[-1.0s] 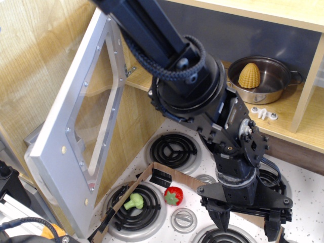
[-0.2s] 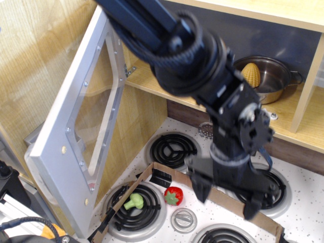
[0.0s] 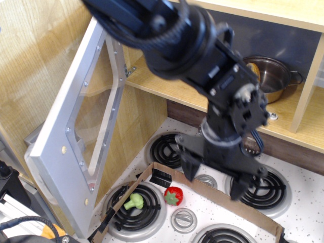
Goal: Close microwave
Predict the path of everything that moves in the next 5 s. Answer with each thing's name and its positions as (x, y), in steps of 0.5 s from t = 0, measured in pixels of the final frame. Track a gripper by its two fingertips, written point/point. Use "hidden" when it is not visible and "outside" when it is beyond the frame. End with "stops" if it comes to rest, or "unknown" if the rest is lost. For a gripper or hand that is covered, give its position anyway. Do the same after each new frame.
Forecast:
grey microwave door: (87, 115) (87, 115) (87, 115) (87, 115) (87, 115) (88, 116) (95, 116) (120, 114) (158, 104) (187, 90) (204, 77)
black two-finger gripper: (190, 180)/(235, 199) (151, 112)/(190, 137) (114, 48)/(145, 81) (79, 25)/(100, 60) (38, 17)/(54, 50) (21, 33)/(39, 65) (34, 76)/(55, 107) (73, 94)/(95, 117) (114, 103)/(140, 121) (153, 110)/(181, 125) (174, 102)/(202, 118)

